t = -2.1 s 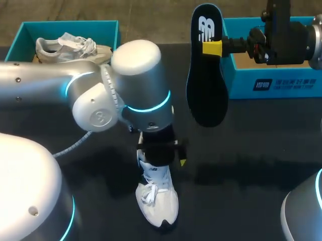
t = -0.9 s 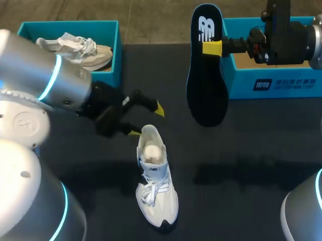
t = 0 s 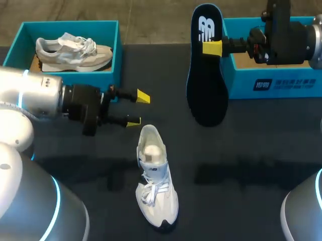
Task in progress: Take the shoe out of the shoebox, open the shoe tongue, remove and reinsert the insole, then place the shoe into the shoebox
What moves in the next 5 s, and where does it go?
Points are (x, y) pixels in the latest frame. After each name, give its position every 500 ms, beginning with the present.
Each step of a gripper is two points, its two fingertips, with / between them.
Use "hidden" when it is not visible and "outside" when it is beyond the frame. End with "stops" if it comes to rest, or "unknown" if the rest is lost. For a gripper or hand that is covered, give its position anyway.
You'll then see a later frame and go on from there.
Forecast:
black and blue insole: (207, 68) (204, 69) (198, 72) (195, 76) (188, 79) (184, 78) (181, 79) (178, 82) stops
robot's left gripper: (148, 102)/(140, 120) (142, 100)/(141, 116) (138, 95)/(139, 110) (137, 95)/(139, 110) (139, 93)/(141, 108) (139, 91)/(142, 105) (142, 88)/(145, 103) (145, 85)/(147, 100) (149, 83)/(150, 98) (152, 82)/(153, 96) (163, 80)/(162, 94)
robot's right gripper: (203, 48)/(203, 47) (201, 46)/(201, 46) (190, 51)/(190, 51) (188, 49)/(188, 49) (181, 55)/(181, 56) (174, 55)/(174, 55) (172, 57)/(172, 57) (169, 59)/(169, 59) stops

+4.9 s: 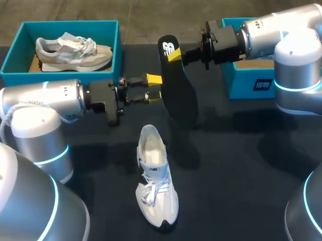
black and blue insole: (177, 83) (177, 83) (177, 83) (178, 83) (179, 82) (174, 85) (164, 91) (152, 96) (149, 99) (144, 99) (136, 98)
robot's left gripper: (160, 81)/(160, 95) (170, 80)/(170, 90) (173, 80)/(173, 87) (173, 81)/(173, 85) (176, 83)/(176, 84) (174, 84)/(174, 85) (161, 90)/(161, 91) (149, 97)/(149, 98) (146, 97)/(146, 98) (141, 96)/(141, 97) (131, 93)/(131, 95)
robot's right gripper: (168, 60)/(168, 60) (168, 60)/(168, 60) (168, 60)/(168, 60) (168, 60)/(168, 60) (168, 60)/(169, 60) (169, 55)/(172, 67) (174, 70)/(177, 87) (176, 81)/(178, 98) stops

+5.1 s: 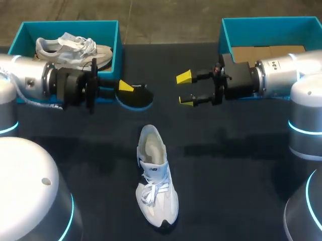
black and blue insole: (135, 97) (136, 92) (130, 87) (131, 82) (133, 82) (136, 84) (138, 89) (141, 96) (143, 100) stops
robot's left gripper: (132, 91)/(132, 93) (133, 88)/(133, 90) (127, 87)/(127, 88) (128, 82)/(128, 83) (129, 80)/(128, 80) (132, 79)/(131, 79) (137, 82)/(136, 82) (139, 88)/(138, 87) (140, 91)/(140, 90) stops
robot's right gripper: (177, 82)/(179, 99) (177, 82)/(179, 99) (177, 82)/(179, 99) (177, 82)/(179, 99) (177, 82)/(179, 99) (177, 82)/(179, 99) (177, 82)/(179, 99) (177, 82)/(179, 99) (176, 83)/(179, 100) (168, 76)/(181, 93) (152, 66)/(175, 81)

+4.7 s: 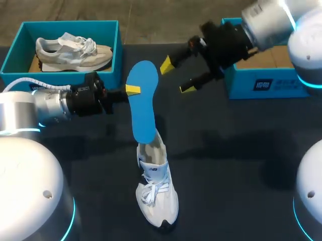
robot's right gripper: (162, 73)/(180, 89) (147, 62)/(173, 76) (135, 65)/(167, 74) (127, 70)/(162, 74) (124, 79)/(159, 78) (118, 75)/(153, 79) (141, 74)/(174, 81) (161, 81)/(186, 91) (168, 85)/(182, 99) (172, 90)/(177, 107) (171, 88)/(177, 107)

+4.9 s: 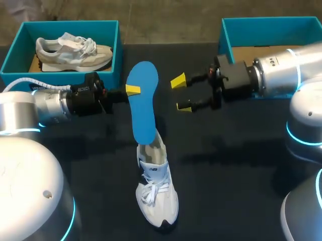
black and blue insole: (143, 101) (140, 95) (139, 90) (138, 86) (137, 77) (136, 79) (139, 85) (140, 88) (138, 90) (136, 85) (137, 84)
robot's left gripper: (140, 91)/(140, 90) (138, 88)/(138, 87) (134, 89)/(133, 89) (137, 90)/(137, 91) (136, 83)/(136, 84) (134, 81)/(134, 83) (137, 84)/(137, 86) (136, 86)/(137, 87) (135, 87)/(135, 88) (132, 81)/(132, 82) (135, 81)/(135, 82)

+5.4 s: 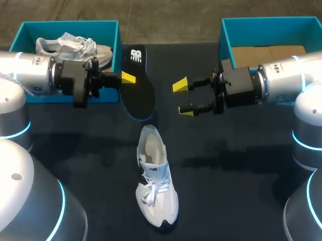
black and blue insole: (137, 84) (137, 84) (137, 84) (137, 84) (137, 84) (137, 84) (137, 84) (137, 84) (141, 85) (145, 87) (147, 89)
robot's left gripper: (135, 81)/(135, 82) (135, 81)/(135, 82) (135, 81)/(135, 83) (135, 81)/(135, 83) (135, 81)/(135, 83) (135, 81)/(135, 83) (135, 81)/(135, 83) (135, 81)/(135, 83) (135, 80)/(135, 85) (119, 79)/(113, 101) (112, 80)/(102, 104)
robot's right gripper: (173, 90)/(179, 109) (171, 88)/(177, 107) (152, 87)/(159, 107) (139, 87)/(145, 103) (135, 89)/(139, 98) (137, 91)/(139, 96) (138, 90)/(141, 96) (139, 90)/(140, 93) (141, 91)/(141, 92) (148, 92)/(148, 93) (149, 97)/(149, 97)

